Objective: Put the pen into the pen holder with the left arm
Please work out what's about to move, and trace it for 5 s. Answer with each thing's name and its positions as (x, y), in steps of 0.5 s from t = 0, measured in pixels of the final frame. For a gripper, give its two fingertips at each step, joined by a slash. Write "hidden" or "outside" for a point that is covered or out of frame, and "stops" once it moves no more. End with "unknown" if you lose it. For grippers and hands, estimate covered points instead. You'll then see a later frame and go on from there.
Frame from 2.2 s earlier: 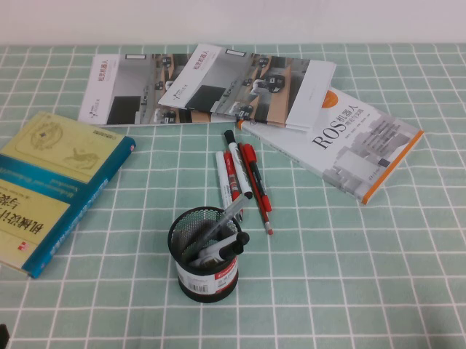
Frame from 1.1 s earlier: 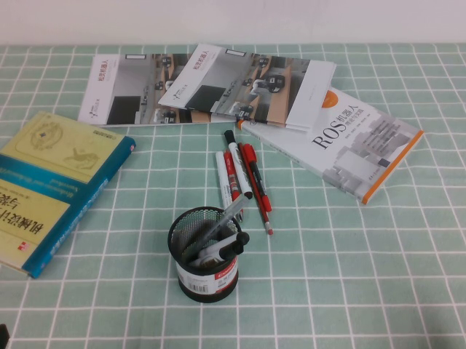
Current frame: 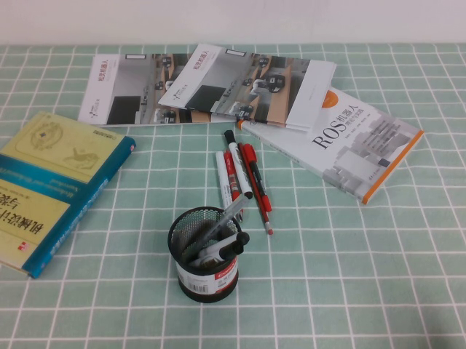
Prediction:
white marker pen: (224, 183) (224, 183) (224, 183) (224, 183) (224, 183) (224, 183) (224, 183) (218, 185) (201, 173) (188, 166) (182, 167)
robot's left gripper: outside outside (89, 164)/(89, 164) (191, 125)/(191, 125) (209, 156)/(209, 156) (205, 171)/(226, 172) (206, 175)/(226, 176) (206, 182)/(225, 183) (200, 180)/(207, 181) (189, 79)/(197, 81) (169, 98)/(177, 100)

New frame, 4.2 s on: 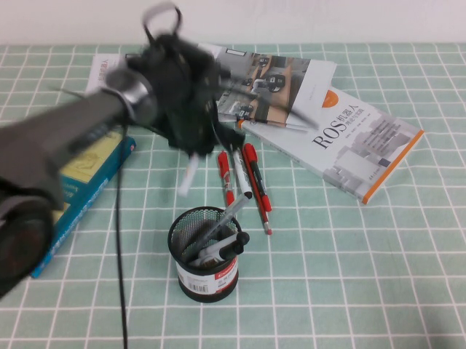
white marker pen: (192, 165) (186, 166) (179, 167) (190, 179) (199, 198) (208, 217) stops
robot's left gripper: (196, 151)/(203, 153) (185, 65)/(194, 67) (161, 134)/(170, 136) (198, 174)/(205, 178) (212, 199)/(219, 205) (198, 200)/(220, 220) (145, 181)/(148, 182) (45, 245)/(46, 246) (33, 276)/(34, 276) outside outside

